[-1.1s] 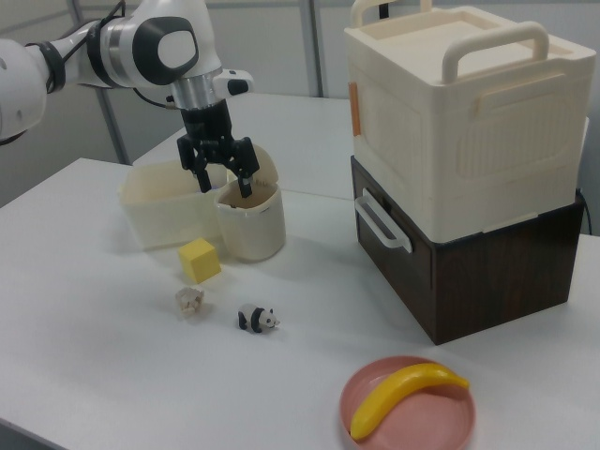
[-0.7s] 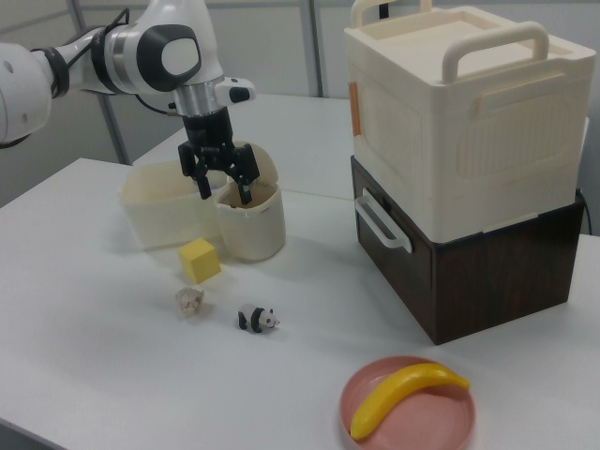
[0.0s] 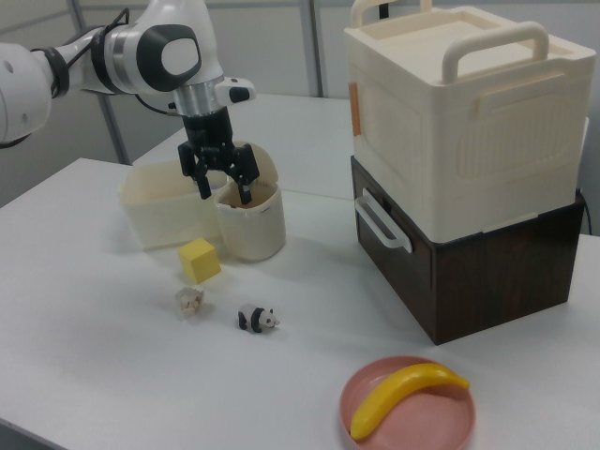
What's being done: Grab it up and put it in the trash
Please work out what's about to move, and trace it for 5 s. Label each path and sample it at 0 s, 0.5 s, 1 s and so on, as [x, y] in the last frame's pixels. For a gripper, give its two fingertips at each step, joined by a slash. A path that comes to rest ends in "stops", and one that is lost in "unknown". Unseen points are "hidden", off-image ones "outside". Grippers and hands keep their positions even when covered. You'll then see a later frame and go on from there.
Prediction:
crumpled paper ball: [189, 301] [189, 301] [189, 301] [189, 301] [189, 301] [189, 301] [189, 301] [189, 297] [188, 291] [197, 233] hidden
gripper: [248, 203]/[210, 199] [247, 203]/[209, 199] [247, 203]/[209, 199] [246, 203]/[210, 199] [247, 202]/[209, 199] [233, 217]/[196, 214] [204, 252]/[167, 251] [204, 286]/[168, 287] [198, 309]/[171, 311] [198, 236]/[191, 237] [239, 162]/[231, 162]

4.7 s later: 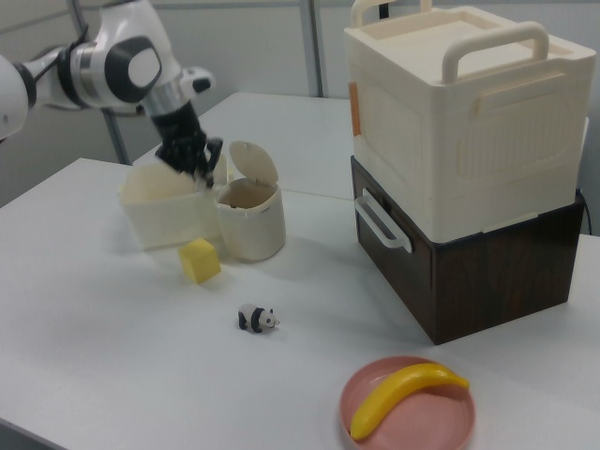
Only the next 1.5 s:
gripper: [212, 187]/[205, 187] [257, 176]/[240, 176] [262, 177]/[232, 174] [221, 199]/[186, 193]

